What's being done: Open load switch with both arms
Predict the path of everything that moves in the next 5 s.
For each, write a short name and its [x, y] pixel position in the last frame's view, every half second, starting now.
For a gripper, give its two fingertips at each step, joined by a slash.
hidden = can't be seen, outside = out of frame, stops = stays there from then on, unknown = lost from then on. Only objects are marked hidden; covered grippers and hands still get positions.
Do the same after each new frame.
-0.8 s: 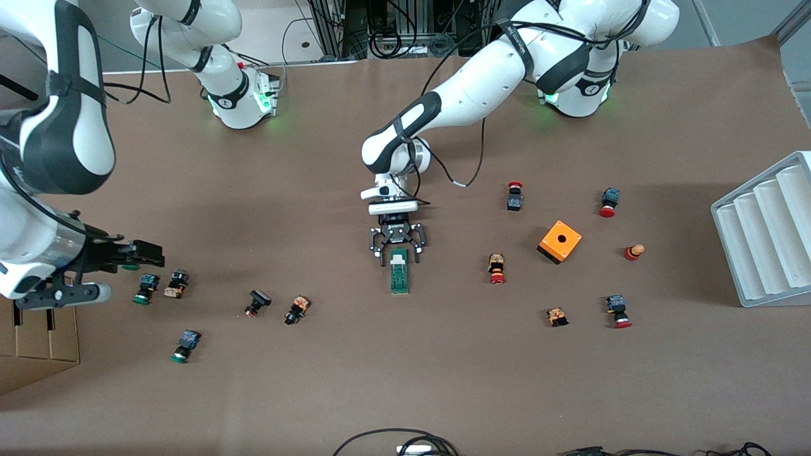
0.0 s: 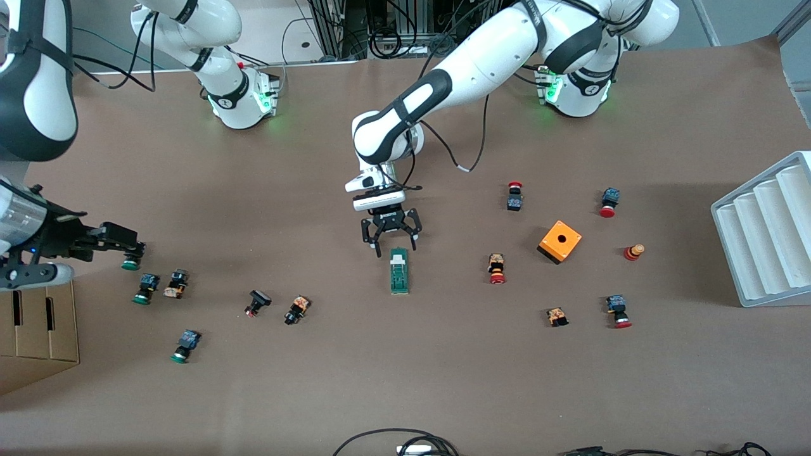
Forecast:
robot's left gripper: [383, 259]/[415, 252] [384, 251]/[417, 244] [386, 241]/[420, 236] [406, 239]/[443, 237] [432, 236]/[474, 239] [473, 226]/[518, 232] [547, 236]/[596, 247] [622, 239]/[673, 253] [654, 228]/[707, 235] [660, 210]/[711, 212] [669, 207]/[721, 208]
robot's right gripper: [94, 257]/[139, 252] [79, 252]/[126, 248] [69, 251]/[118, 247] [79, 246]/[125, 243] [60, 235]/[106, 233] [62, 232]/[109, 230] [68, 230]/[114, 227] [70, 229]/[116, 226] stops

